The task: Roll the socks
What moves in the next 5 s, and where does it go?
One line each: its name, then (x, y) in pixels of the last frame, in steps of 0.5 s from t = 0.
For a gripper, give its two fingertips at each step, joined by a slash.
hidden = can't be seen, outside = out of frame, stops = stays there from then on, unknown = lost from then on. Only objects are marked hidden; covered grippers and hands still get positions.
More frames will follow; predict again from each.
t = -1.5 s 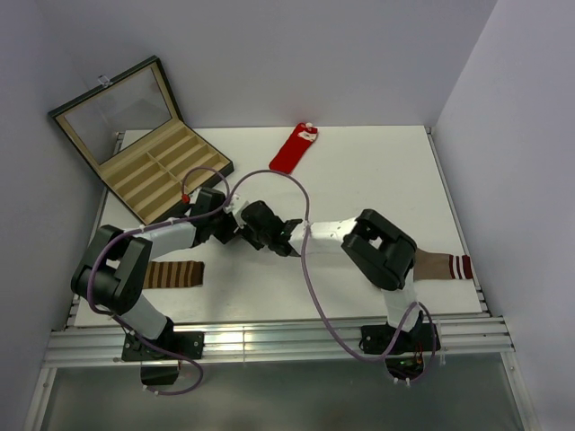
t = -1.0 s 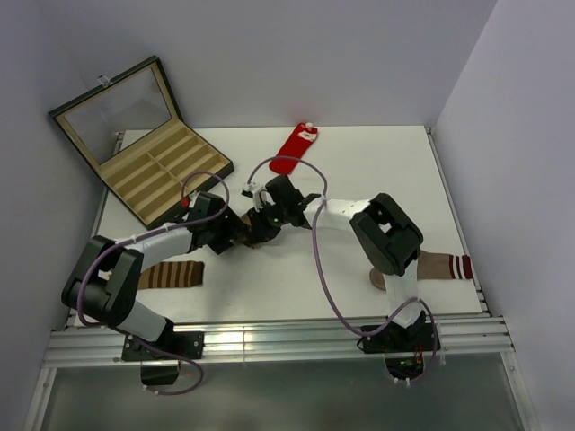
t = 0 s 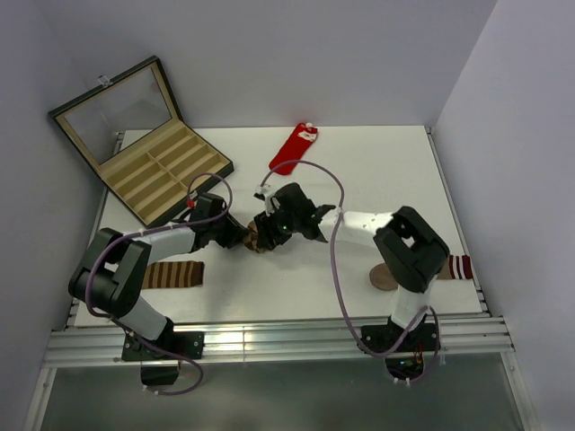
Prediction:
brown argyle sock roll: (255, 237) hidden hidden hidden (252, 240) (253, 247) (255, 250) (258, 248) stops
robot's left gripper: (244, 238)/(249, 233) (247, 237)/(252, 232) (248, 237)/(252, 232) (244, 237)/(256, 224) (232, 245)/(248, 228) (231, 254)/(245, 236) (240, 250)/(251, 234) (247, 244)/(253, 235) stops
robot's right gripper: (257, 245)/(266, 238) (250, 249)/(259, 235) (253, 249)/(260, 238) (253, 243)/(259, 236) (253, 245)/(257, 241) (250, 251)/(254, 250) (252, 249)/(255, 251) (253, 247)/(256, 249) (259, 241)/(268, 240) (253, 247)/(265, 239) (258, 242)/(259, 242)

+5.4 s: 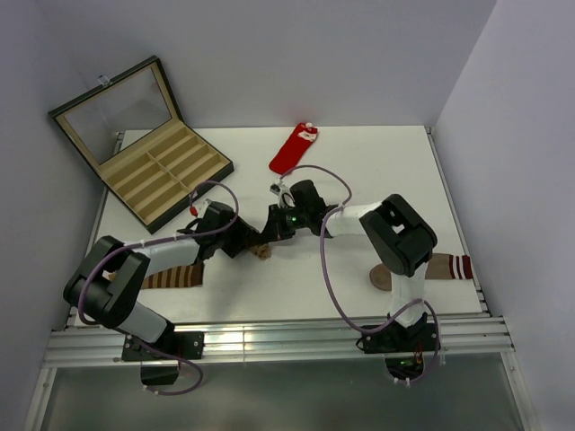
brown argyle sock roll: (260, 248) (260, 248) (245, 233) (192, 187) (161, 187) (158, 204) stops
robot's left gripper: (246, 245)/(257, 232) (250, 242)/(258, 233) (235, 224)/(246, 218) (184, 170)/(197, 168) (147, 165)/(160, 166) (157, 188)/(169, 190) (160, 191)/(171, 195) (165, 191)/(176, 196) (167, 192)/(177, 197) (161, 192)/(172, 197) (161, 192)/(171, 196)
robot's right gripper: (259, 241)/(260, 241) (258, 241)/(264, 240) (279, 213)/(294, 207) (292, 210)/(314, 203) (291, 213)/(312, 206) (291, 218)/(311, 211) (292, 219)/(312, 211) (293, 221)/(313, 213) (294, 224)/(314, 216) (294, 227)/(314, 219) (293, 229)/(311, 222)

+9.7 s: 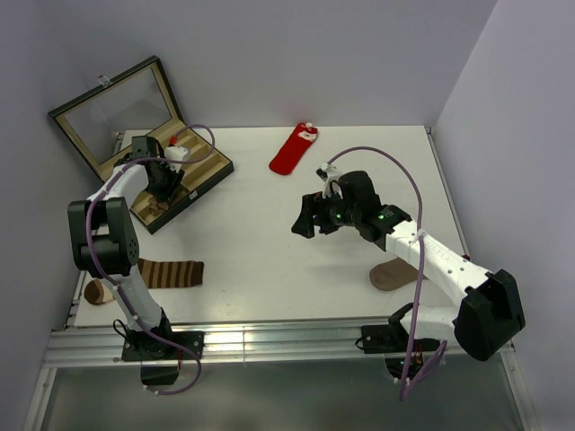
brown argyle sock roll: (157, 206) (157, 206) (157, 206) (157, 206) (157, 206) (163, 204) (169, 202) (177, 201) (181, 202) (186, 204) (196, 202)
compartment box with glass lid: (142, 146) (142, 146) (142, 146) (142, 146) (142, 146) (145, 146) (149, 145) (152, 145) (155, 145) (157, 146) (159, 147)
robot's left gripper: (165, 194)/(175, 199) (164, 194)/(174, 198) (164, 194)/(174, 198) (164, 194)/(174, 198) (164, 193)/(174, 198) (165, 194)/(174, 199) (171, 191)/(181, 197) (188, 191)/(197, 197) (188, 191)/(198, 195) (195, 191)/(205, 196) (196, 188)/(206, 193)

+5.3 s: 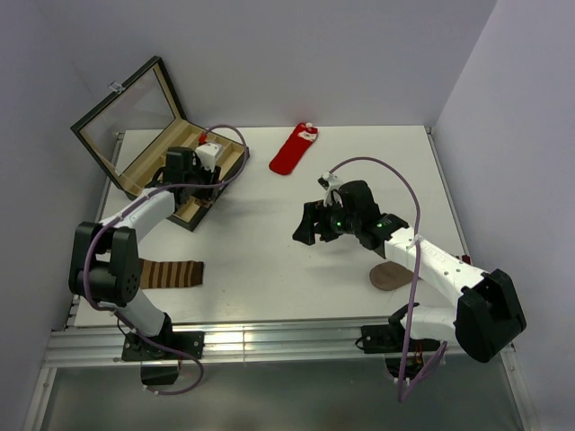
robot's left gripper: (207, 185)/(217, 189) (195, 189)/(204, 190) (195, 189)/(205, 191) (200, 190)/(209, 192) (201, 193)/(211, 195) (201, 196)/(211, 198) (202, 197)/(212, 199) (201, 197)/(211, 199) (200, 199)/(214, 202) (199, 195)/(214, 197) (199, 198)/(210, 198)

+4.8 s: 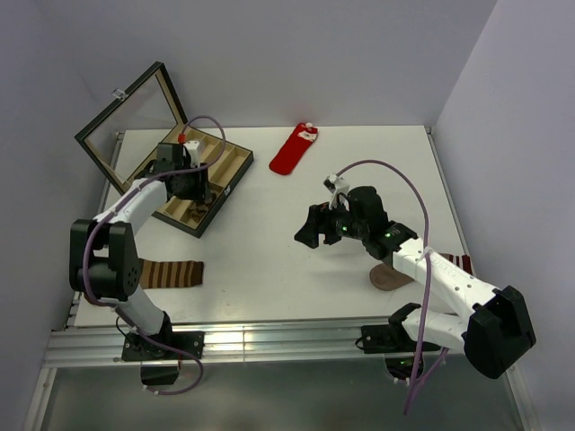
red Santa sock: (293, 149) (293, 149) (293, 149) (293, 149) (293, 149) (293, 149) (293, 149) (293, 149) (291, 150) (290, 164) (282, 212)
robot's left gripper: (199, 195)/(211, 195) (200, 204)/(206, 203) (198, 203)/(207, 202) (171, 177)/(194, 173) (144, 197)/(174, 184) (147, 221)/(176, 207) (144, 220)/(173, 206) (143, 220)/(172, 206) (143, 220)/(173, 206) (144, 220)/(174, 206) (151, 218)/(180, 206)
robot's right gripper: (295, 236)/(313, 229) (295, 236)/(312, 229) (295, 237)/(312, 230) (301, 226)/(321, 219) (294, 189)/(316, 188) (289, 170)/(305, 178) (287, 166)/(299, 179) (285, 161)/(293, 174) (287, 170)/(287, 170) (291, 185)/(291, 185) (282, 242)/(287, 244)

